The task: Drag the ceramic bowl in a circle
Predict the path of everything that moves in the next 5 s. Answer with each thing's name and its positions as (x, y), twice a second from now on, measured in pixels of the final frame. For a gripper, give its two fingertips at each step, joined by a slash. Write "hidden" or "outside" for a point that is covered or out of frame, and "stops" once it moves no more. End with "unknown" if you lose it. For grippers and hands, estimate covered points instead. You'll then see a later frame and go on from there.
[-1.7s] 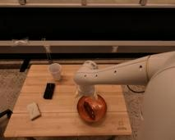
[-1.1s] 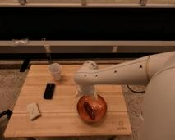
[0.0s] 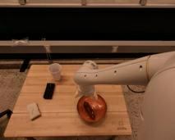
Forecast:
orange ceramic bowl: (92, 108) (92, 108) (92, 108) (92, 107) (92, 107) (92, 106) (92, 106) (94, 105) (100, 102) (97, 108) (84, 110)
dark red chili pepper: (89, 110) (89, 110) (89, 110) (89, 109) (89, 108) (89, 108) (89, 108) (91, 107) (98, 102) (94, 108) (80, 111)
robot's right gripper: (77, 97)/(96, 98) (77, 97)/(96, 98) (78, 96)/(97, 98) (88, 94)/(107, 97) (97, 96)/(115, 101) (100, 99)/(118, 105) (100, 103)/(112, 107) (105, 105)/(108, 106) (115, 105)/(116, 106) (110, 112)/(112, 112) (97, 111)/(98, 111)

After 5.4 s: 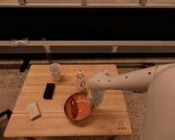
orange ceramic bowl: (79, 107) (83, 109) (87, 112) (88, 113) (73, 113) (77, 104) (89, 106) (95, 112) (84, 115) (74, 114) (75, 106)
dark red chili pepper: (74, 108) (78, 110) (82, 112) (82, 114) (68, 114) (73, 106) (84, 107) (90, 111) (79, 115) (69, 116) (70, 108)
robot's right gripper: (92, 106)/(93, 106) (102, 103)/(103, 103) (111, 110)/(112, 110) (102, 115)/(103, 115) (87, 111)/(89, 111) (90, 103)/(92, 103) (103, 104)/(104, 104) (110, 114)/(111, 114) (100, 118)/(101, 118) (87, 112)/(88, 112) (88, 102)/(89, 102)

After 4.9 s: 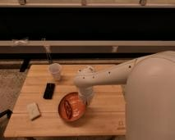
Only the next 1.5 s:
orange ceramic bowl: (72, 107) (85, 104) (88, 106) (86, 107)
dark red chili pepper: (68, 109) (80, 105) (83, 106) (80, 108)
robot's right gripper: (86, 104)/(88, 104) (96, 103)/(101, 103) (96, 107)/(113, 109) (89, 105)/(108, 107)

